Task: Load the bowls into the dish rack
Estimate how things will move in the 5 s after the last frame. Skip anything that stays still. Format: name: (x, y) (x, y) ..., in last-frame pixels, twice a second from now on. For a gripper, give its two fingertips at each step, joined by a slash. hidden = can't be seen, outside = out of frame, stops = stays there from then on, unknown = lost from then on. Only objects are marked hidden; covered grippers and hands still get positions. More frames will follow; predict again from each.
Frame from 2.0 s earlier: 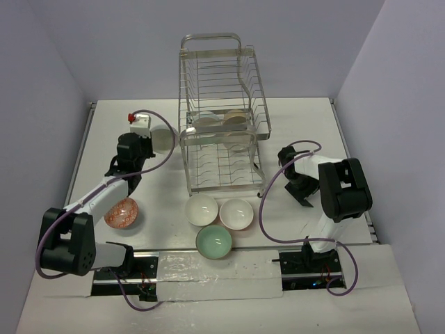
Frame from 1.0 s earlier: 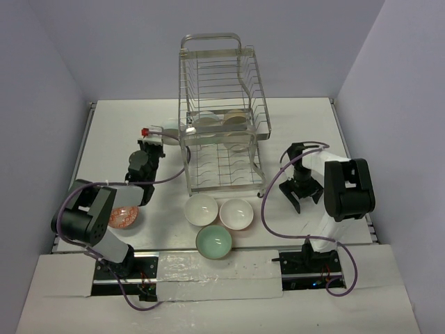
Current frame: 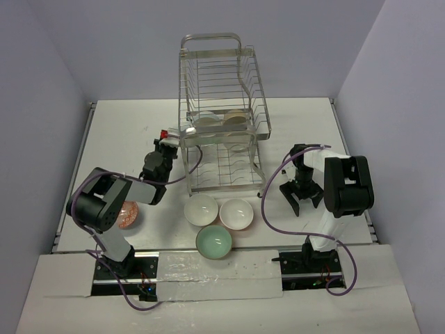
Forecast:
pale green bowl: (197, 132) (206, 135) (208, 139) (209, 141) (210, 142) (209, 141) (207, 135) stops
robot's left gripper: (170, 133)/(171, 133) (183, 134)/(183, 134) (187, 131)/(188, 131) (191, 131)/(191, 131) (190, 131)/(192, 132) (188, 132)/(192, 134) (183, 119)/(191, 122) (187, 122)/(195, 125) (191, 121)/(197, 123) (192, 124)/(194, 125) (188, 127)/(190, 128)

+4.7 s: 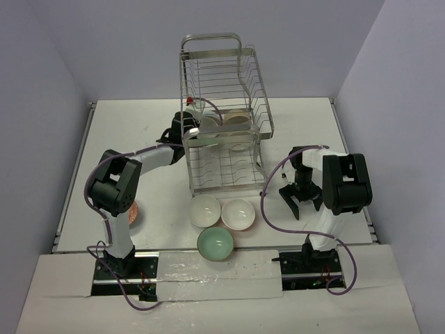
robot's left gripper: (192, 125)/(193, 125) (187, 129)/(189, 129) (187, 132)/(189, 132) (189, 129)/(191, 130) (192, 127)/(194, 128) (197, 127)/(198, 128) (196, 132)/(199, 135) (189, 131)/(201, 139) (181, 125)/(196, 133) (176, 129)/(192, 137) (181, 128)/(195, 134)

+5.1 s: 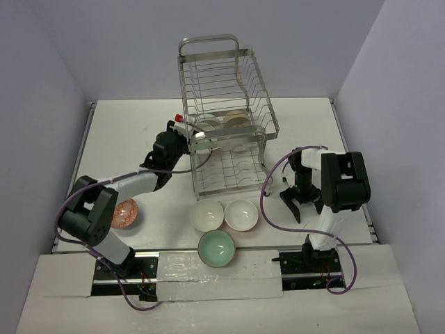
robot's left gripper: (182, 129)/(196, 135) (189, 127)/(195, 129) (191, 130)/(191, 130) (187, 131)/(188, 131) (192, 134)/(192, 134) (198, 132)/(198, 133) (202, 128)/(202, 128) (203, 127)/(203, 127) (203, 126)/(203, 126) (201, 135)/(202, 135) (195, 138)/(200, 143)

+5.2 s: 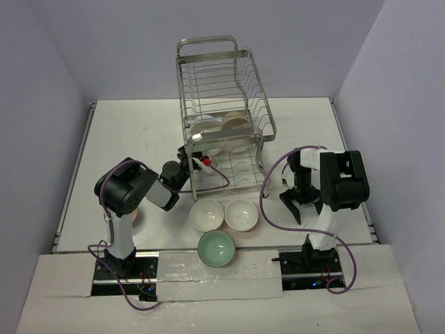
robot's left gripper: (195, 139)/(200, 146) (195, 145)/(200, 151) (191, 146)/(197, 153) (188, 144)/(194, 150) (185, 140)/(190, 146) (177, 127)/(182, 132) (149, 115)/(155, 119) (86, 136)/(94, 137) (90, 151)/(98, 149) (103, 159)/(114, 156) (108, 159)/(119, 157)
robot's right gripper: (299, 224)/(318, 216) (299, 224)/(318, 216) (298, 224)/(318, 216) (298, 224)/(318, 216) (298, 224)/(318, 216) (298, 224)/(318, 216) (298, 224)/(318, 215) (298, 224)/(317, 214) (290, 191)/(311, 182) (282, 171)/(303, 169) (273, 176)/(290, 170)

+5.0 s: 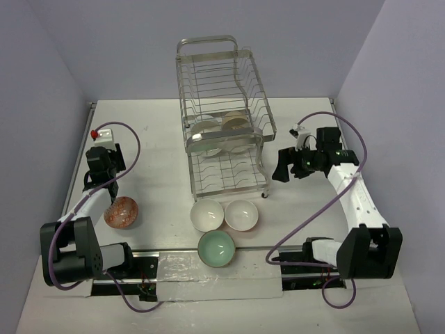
pale green bowl: (206, 138) (206, 138) (205, 137) (202, 134) stops
metal dish rack: (223, 122) (223, 122) (221, 120) (216, 115) (214, 113) stops
robot's left gripper: (108, 159)/(119, 157) (108, 159)/(119, 157) (108, 159)/(119, 157) (108, 159)/(119, 157) (107, 159)/(118, 157) (103, 156)/(117, 155) (106, 170)/(120, 171) (102, 186)/(114, 190) (107, 196)/(119, 203) (108, 205)/(119, 211) (114, 207)/(117, 209)
robot's right gripper: (273, 176)/(290, 171) (269, 185)/(283, 176) (260, 183)/(275, 176) (251, 182)/(266, 174) (249, 179)/(263, 171) (255, 179)/(269, 166) (262, 189)/(278, 175) (265, 187)/(282, 174) (267, 188)/(283, 175) stops

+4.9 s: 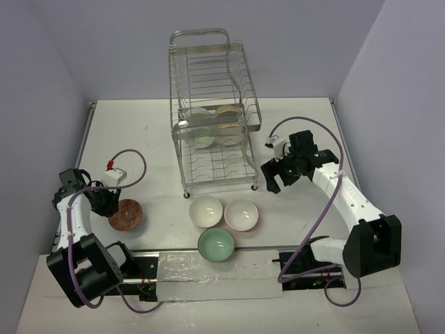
orange patterned bowl: (126, 215) (128, 215) (126, 215) (127, 201) (128, 187) (145, 168) (158, 160) (171, 152) (175, 153) (181, 155) (186, 157)
robot's left gripper: (114, 208)/(118, 210) (116, 204)/(120, 206) (116, 213)/(118, 214) (117, 212)/(118, 212) (117, 185)/(117, 185) (134, 162)/(134, 163) (138, 147)/(139, 147) (156, 145)/(156, 146) (160, 148)/(160, 148) (166, 151)/(166, 151) (173, 152)/(173, 152)
robot's right gripper: (267, 188)/(285, 176) (269, 189)/(286, 177) (269, 189)/(287, 177) (271, 190)/(289, 178) (271, 191)/(289, 180) (271, 193)/(289, 181) (272, 194)/(289, 183) (273, 196)/(290, 185) (274, 197)/(291, 186) stops

